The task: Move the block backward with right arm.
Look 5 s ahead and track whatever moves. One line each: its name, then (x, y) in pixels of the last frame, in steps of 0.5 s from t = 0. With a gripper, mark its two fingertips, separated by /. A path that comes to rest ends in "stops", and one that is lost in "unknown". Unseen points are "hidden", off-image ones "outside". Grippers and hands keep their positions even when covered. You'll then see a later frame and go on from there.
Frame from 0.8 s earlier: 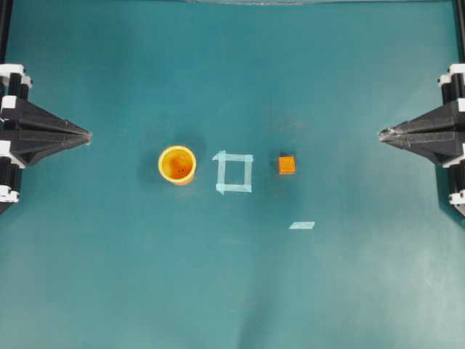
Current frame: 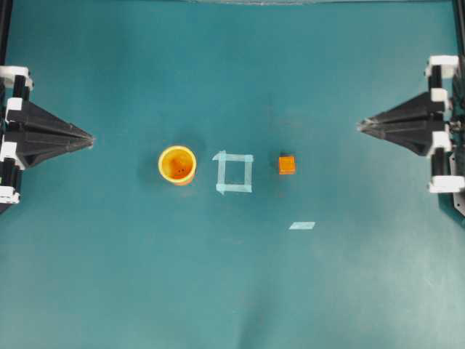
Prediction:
orange block: (287, 165) (287, 165) (287, 165) (287, 165) (287, 165) (286, 166) (288, 162) (292, 154) (292, 131) (288, 95) (286, 43)
robot's right gripper: (364, 139)/(364, 115) (315, 154)/(317, 108) (284, 169)/(286, 123) (286, 181)/(287, 138) (283, 185)/(284, 144) (281, 186)/(283, 147) (280, 181)/(282, 149) (287, 172)/(289, 137) (283, 156)/(287, 119) (279, 109)/(288, 73) (273, 53)/(287, 19)

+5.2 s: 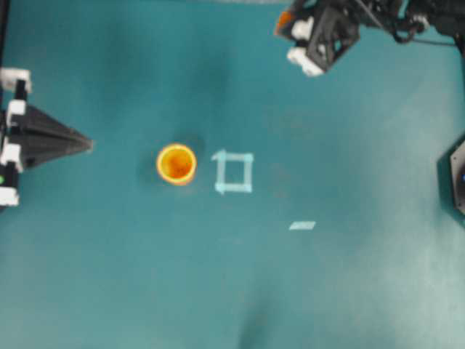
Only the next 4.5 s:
robot's right gripper: (273, 34)/(288, 2) (287, 2)/outside outside outside stops

